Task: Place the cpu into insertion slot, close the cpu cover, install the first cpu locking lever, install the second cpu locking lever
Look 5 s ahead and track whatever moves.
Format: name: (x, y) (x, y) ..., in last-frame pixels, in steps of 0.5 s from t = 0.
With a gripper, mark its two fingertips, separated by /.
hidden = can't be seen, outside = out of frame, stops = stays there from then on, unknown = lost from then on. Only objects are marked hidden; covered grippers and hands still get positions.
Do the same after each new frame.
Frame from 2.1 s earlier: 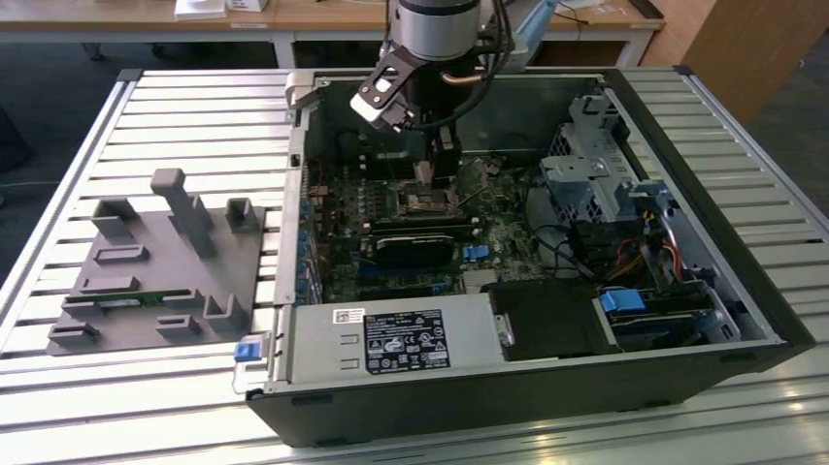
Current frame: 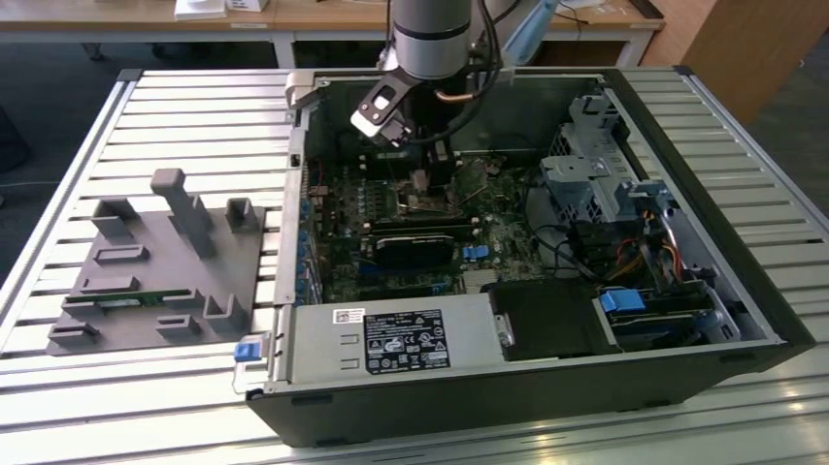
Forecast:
gripper: (434, 201)/(428, 178) (433, 204)/(427, 181) (431, 205)/(427, 183) (429, 207)/(425, 185) (428, 209)/(424, 187) (428, 211)/(424, 189) stops

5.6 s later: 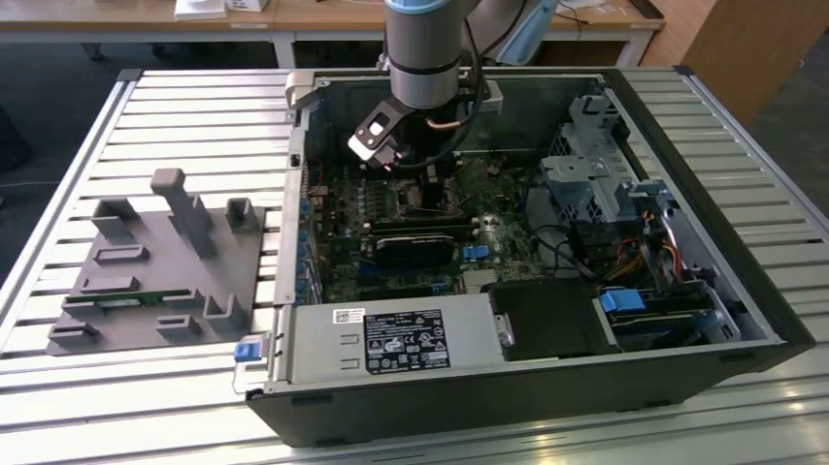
gripper: (427, 217)/(423, 195) (427, 217)/(423, 195) (428, 218)/(423, 193) (428, 218)/(423, 193) (428, 218)/(423, 192) (428, 215)/(423, 189) (428, 213)/(423, 187) (427, 209)/(424, 193) (425, 205)/(424, 198) stops

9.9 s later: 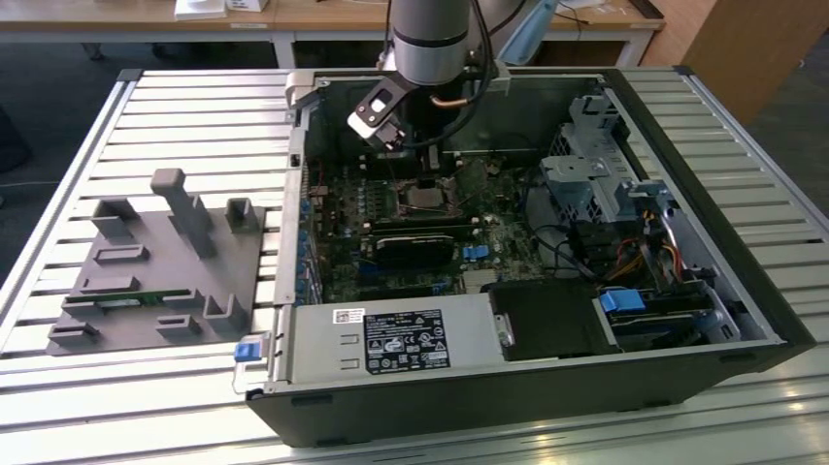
gripper: (425, 194)/(425, 193) (425, 192)/(425, 191) (426, 188)/(426, 187) (427, 181)/(426, 181) (427, 174)/(427, 173) (432, 172)/(432, 171) (437, 171)/(437, 171) (438, 171)/(438, 171) stops

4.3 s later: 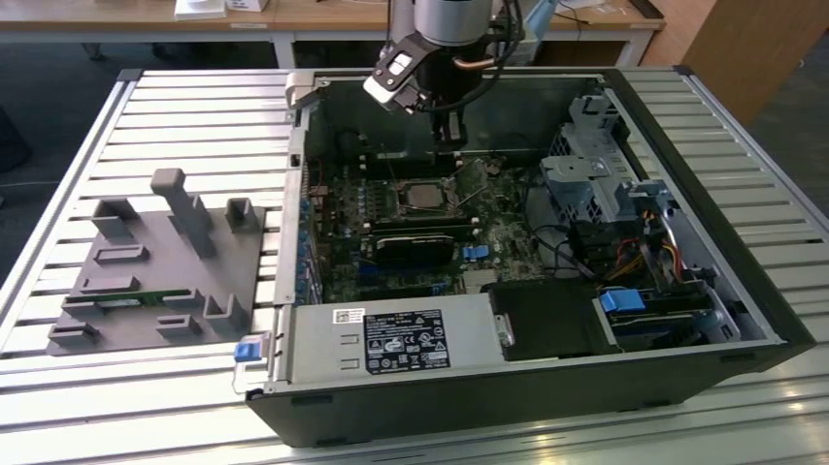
gripper: (441, 171)/(441, 171) (442, 171)/(442, 171) (445, 171)/(445, 171) (448, 171)/(448, 171) (449, 171)/(449, 171) (451, 171)/(451, 170) (454, 171)/(454, 170) (459, 170)/(459, 170) (464, 170)/(464, 170) (476, 170)/(476, 170) (483, 170)/(482, 170)

